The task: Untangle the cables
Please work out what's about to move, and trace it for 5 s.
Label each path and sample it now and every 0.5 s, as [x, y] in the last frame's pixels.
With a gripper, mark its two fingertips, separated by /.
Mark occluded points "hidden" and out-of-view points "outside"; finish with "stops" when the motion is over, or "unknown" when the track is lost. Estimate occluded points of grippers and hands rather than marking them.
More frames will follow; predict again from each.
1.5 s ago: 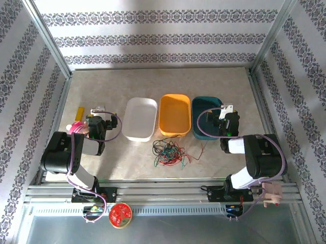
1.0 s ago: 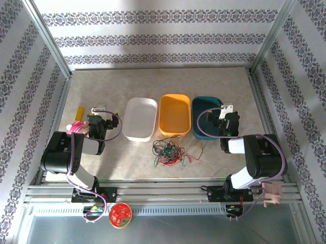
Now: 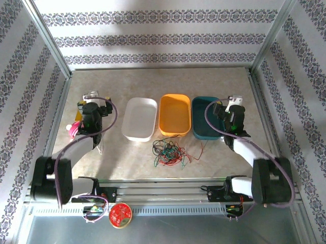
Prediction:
red cable: [176, 154] [176, 154] [176, 154] [177, 152] [181, 149] [186, 130] [205, 97] [224, 87] [215, 104] [207, 113] [206, 114]
red cable: [174, 156] [174, 156] [174, 156] [174, 155] [175, 153] [179, 151] [180, 149] stops
robot's left gripper: [87, 101]/[106, 99] [130, 119]/[148, 124] [150, 140]/[164, 150] [157, 141]/[170, 152] [168, 148]/[170, 151] [169, 150]/[169, 150] [167, 150]/[167, 150] [164, 149]/[164, 149] [163, 148]/[163, 148] [163, 148]/[163, 148] [161, 145]/[162, 146]
robot's right gripper: [219, 103]/[234, 105] [181, 126]/[192, 124] [178, 148]/[183, 148] [178, 146]/[178, 146] [178, 139]/[178, 139] [191, 118]/[191, 118] [221, 81]/[221, 81] [232, 72]/[232, 72] [219, 91]/[219, 91] [215, 110]/[215, 110] [214, 107]/[222, 112]

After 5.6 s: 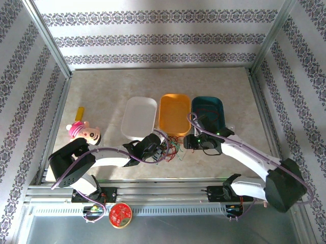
red cable: [180, 147] [181, 145] [185, 135] [201, 123] [209, 115] [215, 108] [206, 126] [191, 134] [188, 134] stops
red cable: [170, 152] [170, 152] [171, 151] [174, 148] [176, 147] stops
robot's right gripper: [186, 143]/[195, 143] [195, 152]/[195, 152] [205, 121]/[205, 121] [237, 85]/[237, 85] [263, 66]/[263, 66] [278, 35]/[278, 35] [244, 51]/[244, 51] [195, 133]/[195, 133] [194, 147]/[194, 147] [195, 144]/[201, 147] [187, 144]/[193, 146]

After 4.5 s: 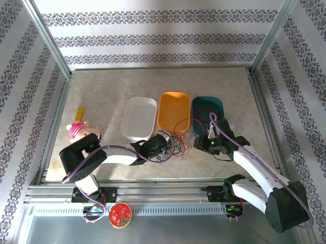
red cable: [188, 133] [187, 132] [185, 131] [187, 127] [208, 104] [220, 97] [209, 115] [208, 117] stops
red cable: [177, 146] [177, 147] [178, 147] [181, 147] [184, 148] stops
green cable bundle: [169, 148] [170, 149] [171, 149] [173, 150] [176, 150] [175, 151] [174, 151] stops
robot's left gripper: [163, 145]/[164, 146] [163, 145]/[164, 146] [165, 145]/[165, 146] [165, 146]/[166, 147] [170, 147]/[172, 149] [169, 148]/[171, 149] [168, 148]/[170, 149] stops
robot's right gripper: [194, 145]/[200, 147] [187, 144]/[193, 146] [179, 143]/[186, 144] [184, 136]/[184, 136] [205, 113]/[205, 113] [228, 88]/[228, 88] [206, 117]/[206, 117] [205, 121]/[208, 122] [213, 112]/[223, 116] [189, 142]/[198, 142] [190, 155]/[195, 155]

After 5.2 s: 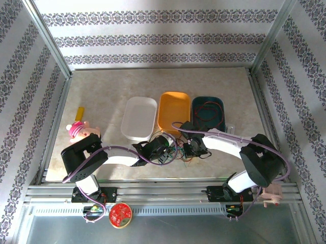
red cable: [185, 150] [201, 117] [229, 85] [212, 108] [206, 115] stops
black cable: [168, 144] [168, 144] [168, 144] [168, 144] [167, 144] [166, 144] [165, 143] [164, 143] [163, 143] [164, 134] [165, 124]
black cable: [173, 146] [173, 146] [173, 146] [173, 146] [171, 146] [170, 146] [168, 146] [167, 146] [166, 146] [167, 143] [167, 140]
black cable: [165, 147] [165, 147] [165, 147] [165, 147] [164, 147] [163, 147] [161, 147] [160, 147] [159, 147] [161, 143] [163, 138]
robot's left gripper: [167, 148]/[168, 150] [166, 148]/[168, 150] [166, 148]/[168, 150] [166, 148]/[168, 150] [164, 140]/[171, 147] [157, 135]/[167, 142] [147, 132]/[157, 136] [159, 130]/[169, 133] [166, 134]/[169, 135] [169, 128]/[169, 128] [166, 104]/[166, 104]
robot's right gripper: [192, 154]/[192, 154] [208, 124]/[208, 124] [243, 90]/[243, 90] [220, 111]/[221, 111] [212, 112]/[222, 116] [173, 142]/[181, 139] [172, 147]/[180, 145] [175, 153]/[183, 151] stops

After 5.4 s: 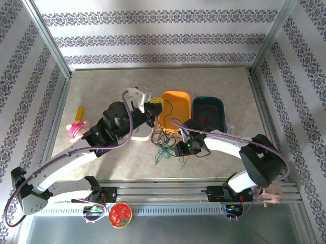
black cable: [165, 118] [154, 100] [148, 103] [143, 110] [140, 116] stops
black cable: [167, 141] [167, 141] [167, 141] [168, 141] [168, 141] [168, 141] [171, 136] [174, 132] [176, 127] [178, 111] [175, 98]
green cable bundle: [169, 153] [169, 153] [170, 153] [170, 153] [171, 153] [171, 153] [172, 153] [173, 153] [175, 153] [176, 152] [176, 150]
robot's left gripper: [163, 100]/[163, 100] [147, 81]/[147, 81] [138, 74]/[138, 74] [144, 105]/[144, 105] [126, 108]/[142, 108] [150, 119]/[164, 126] [147, 127]/[161, 134] [152, 129]/[164, 137] [161, 136]/[171, 144] [160, 136]/[172, 144] [141, 117]/[158, 123]
robot's right gripper: [178, 153]/[185, 152] [178, 153]/[186, 152] [185, 138]/[195, 137] [188, 139]/[198, 138] [185, 142]/[195, 141] [184, 143]/[194, 141] [170, 139]/[178, 137] [175, 138]/[175, 138] [186, 125]/[186, 125] [194, 107]/[194, 107] [186, 90]/[186, 90]

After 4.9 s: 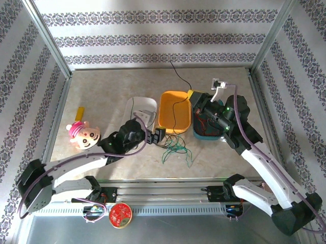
black cable: [179, 99] [156, 97] [144, 83] [146, 88] [138, 95] [140, 103] [142, 110] stops
robot's left gripper: [148, 121]/[164, 128] [116, 116]/[135, 115] [112, 118]/[131, 116] [111, 118]/[130, 116] [110, 118]/[130, 116] [110, 119]/[129, 116] [109, 119]/[129, 117] [122, 120]/[141, 122] [151, 131]/[164, 140] [161, 131]/[171, 137] [165, 135]/[172, 139]
robot's right gripper: [189, 92]/[189, 92] [162, 89]/[162, 89] [155, 79]/[155, 79] [153, 90]/[153, 90] [144, 92]/[144, 92] [144, 99]/[144, 99] [153, 113]/[153, 114] [153, 107]/[161, 108] [179, 136]/[187, 136] [186, 139]/[194, 139] [184, 141]/[192, 141]

